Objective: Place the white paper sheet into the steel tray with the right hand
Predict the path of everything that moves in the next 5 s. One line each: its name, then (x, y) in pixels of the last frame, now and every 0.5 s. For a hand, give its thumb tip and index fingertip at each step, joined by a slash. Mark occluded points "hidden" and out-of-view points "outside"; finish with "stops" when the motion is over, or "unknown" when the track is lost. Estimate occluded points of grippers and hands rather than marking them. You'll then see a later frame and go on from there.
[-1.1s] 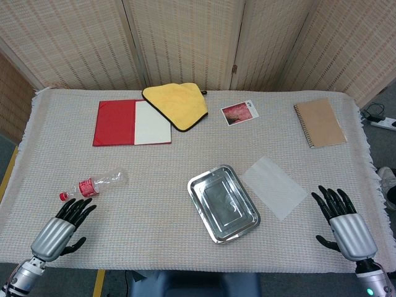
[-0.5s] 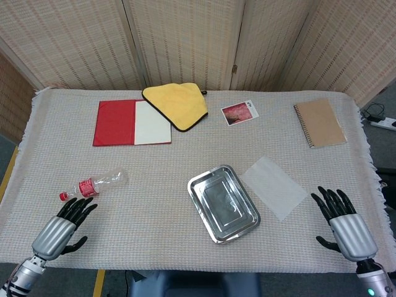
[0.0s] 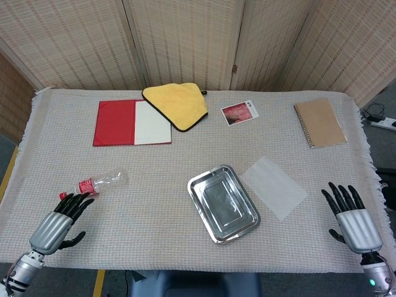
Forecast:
white paper sheet: (273, 187) (273, 187) (273, 187) (273, 187) (273, 187) (273, 188) (274, 188) (274, 187) (271, 183) (253, 188) (238, 190)
left robot hand: (85, 233)/(94, 200) (85, 231)/(93, 199) (82, 232)/(91, 199) (82, 230)/(90, 199) (81, 229)/(90, 198) (80, 227)/(88, 197) (79, 226)/(87, 196) (79, 227)/(87, 197) (80, 227)/(88, 197) (78, 228)/(86, 197) (76, 228)/(84, 196)
right robot hand: (330, 231)/(322, 191) (324, 224)/(316, 197) (314, 222)/(309, 202) (303, 216)/(298, 201) (300, 215)/(295, 202) (295, 215)/(290, 202) (290, 212)/(285, 200) (289, 210)/(284, 200) (292, 199)/(287, 188) (270, 188)/(266, 176) (251, 188)/(245, 178)

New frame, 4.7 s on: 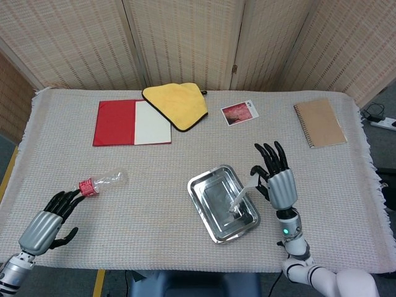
white paper sheet: (244, 192) (233, 189) (224, 189) (226, 201) (224, 202) stops
right robot hand: (256, 187)/(251, 174) (248, 189)/(241, 180) (243, 197)/(235, 191) (249, 223)/(242, 213) (245, 226)/(235, 213) (239, 231)/(222, 208) (238, 232)/(221, 206) (240, 228)/(221, 200) (239, 225)/(220, 197) (236, 226)/(217, 197) (267, 228)/(255, 196)

